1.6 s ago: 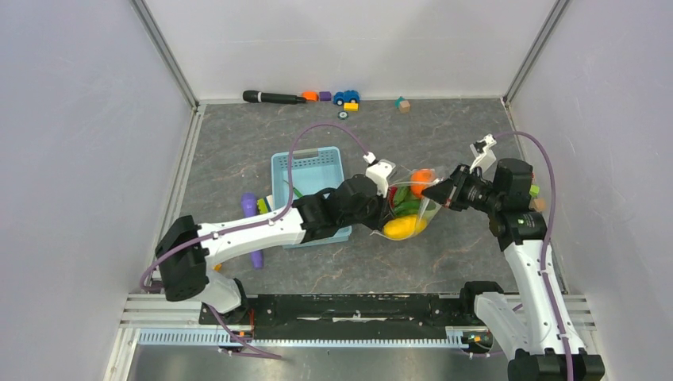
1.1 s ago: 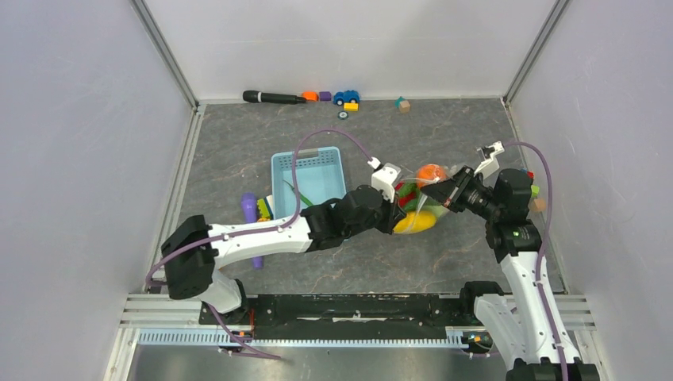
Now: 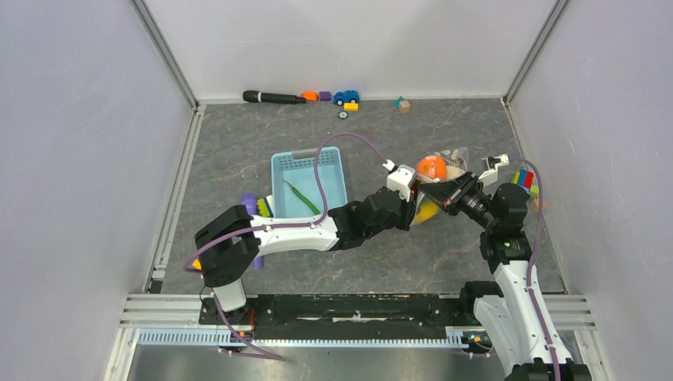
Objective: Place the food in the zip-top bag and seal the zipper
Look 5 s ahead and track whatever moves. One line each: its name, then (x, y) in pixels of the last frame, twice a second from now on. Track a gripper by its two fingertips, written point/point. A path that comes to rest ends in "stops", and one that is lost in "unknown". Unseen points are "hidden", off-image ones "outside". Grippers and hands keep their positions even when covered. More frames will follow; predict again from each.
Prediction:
clear zip-top bag: (437, 186) (431, 192) (426, 198) (415, 201) (409, 204) (409, 204) (409, 205) (415, 202) (416, 200) (413, 200) (409, 200)
long green chili pepper: (302, 197) (302, 197) (302, 197) (303, 198) (313, 211) (313, 211) (313, 210) (311, 209) (311, 211) (315, 200) (317, 191)
orange toy fruit: (432, 169) (430, 175) (428, 180) (425, 184) (417, 189) (416, 190) (417, 190) (423, 188) stops
yellow toy mango: (423, 213) (415, 216) (408, 219) (399, 219) (394, 222) (395, 222) (396, 223) (402, 219) (402, 217) (394, 212) (387, 209)
red toy fruit: (414, 193) (409, 194) (404, 194) (395, 194) (392, 199) (393, 200) (394, 201) (400, 198) (400, 196) (396, 192) (392, 189)
small green toy vegetable: hidden hidden (406, 190) (396, 192) (391, 193) (391, 193) (392, 191) (398, 187) (399, 185) (399, 181) (398, 177)
left gripper: (415, 212)/(413, 216) (414, 209)/(406, 223) (412, 206)/(399, 230) (391, 199)/(379, 231) (317, 156)/(323, 184) (309, 178)/(302, 197) (312, 190)/(296, 203) (308, 192)/(301, 198) (305, 189)/(301, 193) (308, 176)/(305, 180) (309, 164)/(307, 169)

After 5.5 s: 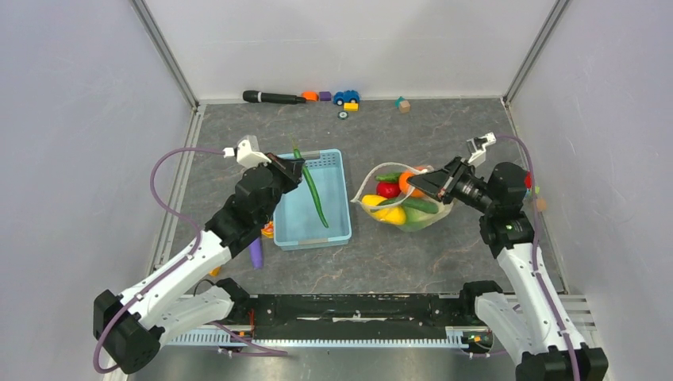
clear zip-top bag: (404, 198) (384, 204) (394, 213) (394, 213) (394, 213) (395, 213) (395, 212) (392, 210) stops
long green chili pepper: (312, 186) (307, 187) (326, 182) (376, 170) (407, 210) (404, 225) (399, 225) (397, 217) stops
orange toy fruit: (413, 183) (395, 191) (401, 199) (401, 199) (401, 197) (399, 196) (399, 195) (401, 193) stops
yellow toy mango: (384, 209) (369, 220) (392, 238) (395, 239) (394, 240) (389, 241) (384, 240) (382, 232) stops
red toy fruit: (388, 189) (365, 200) (376, 218) (379, 221) (379, 222) (381, 221) (382, 218) (381, 213) stops
green toy cucumber: (419, 205) (398, 213) (406, 222) (405, 225) (405, 227) (403, 227) (400, 225) stops
small green toy vegetable: (390, 177) (372, 190) (381, 209) (383, 209) hidden hidden hidden (385, 205) stops
left gripper: (305, 161)/(303, 165) (298, 162)/(296, 166) (321, 158)/(318, 162) (380, 150)/(378, 155) (424, 208)/(422, 212) (419, 230)/(416, 234) (412, 231)/(409, 235) (408, 215)/(406, 221) (400, 201)/(397, 226) (400, 183)/(396, 225) (382, 195)/(381, 222)
right gripper: (407, 179)/(408, 182) (401, 182)/(402, 185) (410, 190)/(411, 194) stops

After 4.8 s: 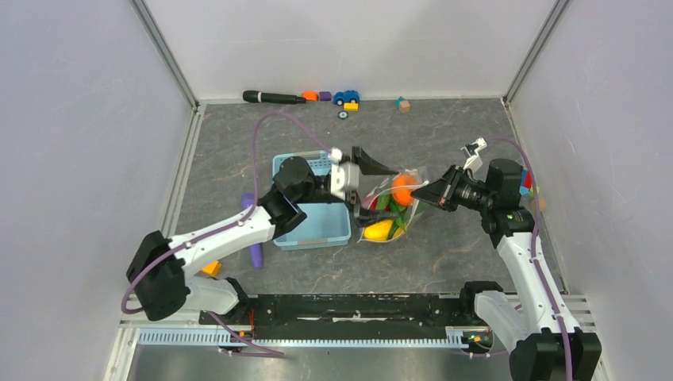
long green chili pepper: (396, 215) (396, 215) (396, 213) (396, 212) (395, 207) (393, 201) (389, 201) (380, 213) stops
orange toy fruit: (404, 189) (404, 189) (405, 189) (407, 188) (406, 188) (404, 188) (401, 192) (399, 204) stops
yellow toy mango: (381, 229) (381, 229) (381, 227) (382, 225) (381, 220) (381, 213) (377, 207) (366, 206) stops
red toy fruit: (377, 208) (377, 209) (378, 208) (379, 206) (378, 199) (375, 191) (373, 185) stops
green toy cucumber: (396, 224) (396, 224) (397, 222) (398, 220) (396, 216) (393, 211) (387, 211) (374, 220) stops
small green toy vegetable: (383, 202) (383, 203) (383, 201) (384, 199) (385, 193) (385, 187) (384, 185) (381, 195) stops
left gripper: (399, 173)/(397, 216) (365, 218)/(364, 228) (364, 222)/(362, 229) (363, 225)/(361, 229) (363, 214)/(361, 218) (364, 198)/(361, 202) (363, 186)/(360, 190) stops
right gripper: (411, 192)/(412, 195) (411, 193)/(412, 196) (412, 193)/(413, 196) (412, 193)/(413, 196) (417, 189)/(414, 197) (421, 184)/(414, 199) (421, 183)/(411, 206) (404, 196)/(398, 229) (389, 212)/(379, 246) (385, 222)/(377, 247) (375, 214)/(376, 226)

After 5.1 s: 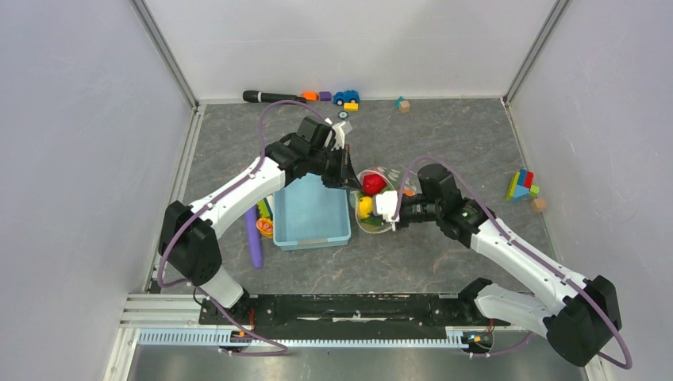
clear zip-top bag: (383, 200) (384, 197) (384, 197) (384, 197) (384, 197) (386, 200) (394, 207) (403, 215) (400, 217) (399, 217) (404, 216)
long green chili pepper: (381, 214) (385, 213) (385, 211) (387, 210) (388, 209) (393, 210) (400, 214) (408, 219) stops
orange toy fruit: (404, 202) (403, 202) (403, 202) (403, 202) (403, 202) (409, 200) (416, 199) (423, 200) (420, 203) (419, 205) (423, 209)
yellow toy mango: (368, 207) (377, 208) (377, 210) (378, 211) (378, 211) (381, 212) (394, 221) (410, 234) (403, 237) stops
red toy fruit: (373, 184) (370, 183) (372, 183) (373, 181) (373, 181) (374, 187) (381, 199) (390, 212) (386, 213) (383, 213) (388, 209)
green toy cucumber: (376, 220) (388, 218) (389, 219) (389, 220) (389, 220) (394, 218) (407, 222) (424, 230) (417, 233) stops
small green toy vegetable: (384, 195) (383, 194) (383, 194) (383, 194) (384, 194) (392, 193) (401, 197) (408, 203) (403, 205) (400, 205) (408, 205)
left gripper: (362, 186)/(359, 189) (360, 186)/(357, 189) (361, 186)/(358, 189) (362, 186)/(359, 189) (362, 186)/(359, 189) (360, 189)/(357, 193) (362, 204)/(362, 221) (366, 223)/(370, 257) (376, 239)/(372, 263) (383, 243)/(377, 254) (385, 233)/(383, 237)
right gripper: (373, 213)/(375, 223) (373, 193)/(377, 201) (377, 197)/(385, 210) (388, 198)/(397, 214) (401, 190)/(409, 208) (412, 188)/(417, 197) (420, 189)/(424, 193) (426, 189)/(431, 193) (421, 192)/(426, 195) (419, 194)/(423, 197) (417, 184)/(427, 194)

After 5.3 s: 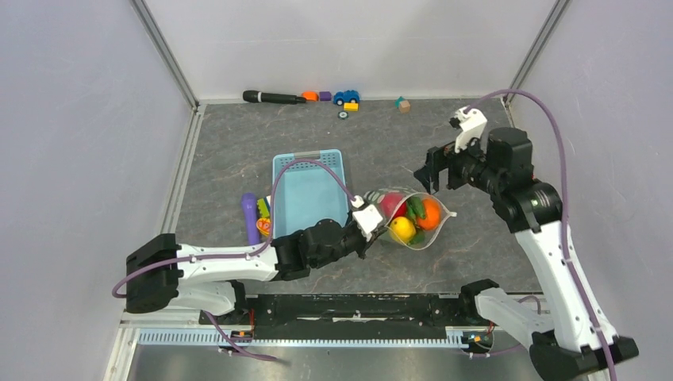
clear zip-top bag: (410, 217) (394, 198) (386, 190) (386, 188) (385, 189) (384, 189) (384, 190) (385, 191) (386, 193) (384, 209) (386, 216)
long green chili pepper: (412, 216) (398, 199) (391, 191) (390, 190) (388, 192) (387, 194) (387, 193) (388, 192) (387, 193) (379, 212) (378, 220)
orange toy fruit: (428, 214) (410, 209) (401, 206) (400, 205) (398, 206) (397, 207) (398, 205) (401, 199) (403, 195) (399, 195) (401, 201)
yellow toy mango: (402, 228) (383, 203) (373, 189) (373, 187) (371, 188) (370, 188) (371, 190) (371, 193) (372, 199) (369, 224) (373, 232)
red toy fruit: (393, 205) (387, 182) (385, 172) (385, 171) (383, 173) (382, 174) (381, 174) (378, 175) (375, 179) (365, 202) (370, 209)
green toy cucumber: (417, 236) (389, 214) (375, 203) (374, 201) (372, 202) (371, 203) (375, 204) (381, 206) (388, 208) (396, 216) (400, 221)
small green toy vegetable: (416, 206) (403, 192) (397, 188) (395, 187) (392, 189) (390, 189) (391, 187) (391, 181) (390, 179) (373, 195) (373, 202)
left gripper: (386, 226)/(384, 231) (370, 186)/(367, 191) (362, 168)/(360, 173) (361, 165)/(358, 169) (360, 166)/(357, 170) (360, 167)/(357, 171) (358, 168)/(355, 173) (354, 170)/(350, 176) (352, 173)/(346, 180) (372, 186)/(349, 195) (403, 192)/(379, 196)
right gripper: (415, 175)/(432, 192) (417, 189)/(431, 211) (420, 190)/(413, 217) (418, 195)/(400, 225) (413, 199)/(398, 228) (412, 202)/(400, 225) (412, 201)/(405, 216) (414, 193)/(410, 202) (415, 186)/(414, 190) (409, 184)/(409, 188) (406, 186)/(407, 191)

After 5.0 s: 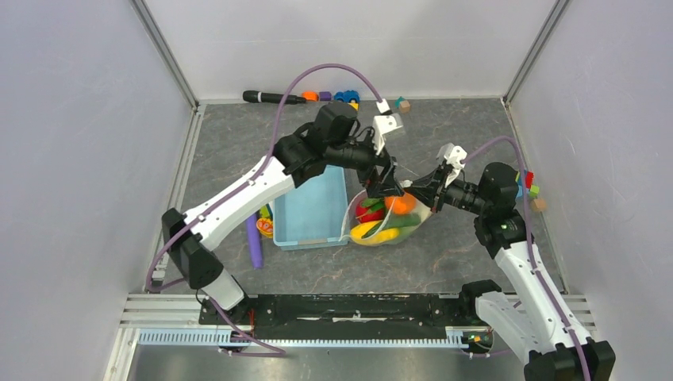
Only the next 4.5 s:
clear zip-top bag: (386, 216) (384, 218) (383, 219) (382, 220) (381, 222) (380, 223) (379, 224) stops
orange toy fruit: (401, 201) (399, 205) (399, 206) (399, 208) (400, 209) (401, 210) (401, 212) stops
yellow toy mango: (373, 232) (370, 233) (368, 234) (367, 234) (366, 234) (365, 234) stops
purple toy microphone: (252, 229) (252, 229) (248, 231) (244, 232) (239, 234) (234, 235) (230, 237) (225, 239) (221, 240) (216, 242)
left gripper: (403, 192)/(379, 196) (405, 192)/(395, 196) (403, 194)/(396, 198) (400, 196)/(393, 200) (398, 198)/(391, 202) (395, 201)/(389, 204) (392, 203)/(387, 206) (390, 205)/(385, 209) (387, 207)/(382, 211) (385, 210)/(380, 213)
right gripper: (406, 186)/(407, 190) (407, 190)/(408, 194) (406, 189)/(407, 197) (405, 188)/(405, 200) (404, 187)/(404, 203) (403, 186)/(403, 206) (402, 184)/(401, 209) (401, 183)/(400, 212) (400, 182)/(398, 215) (399, 180)/(397, 218)

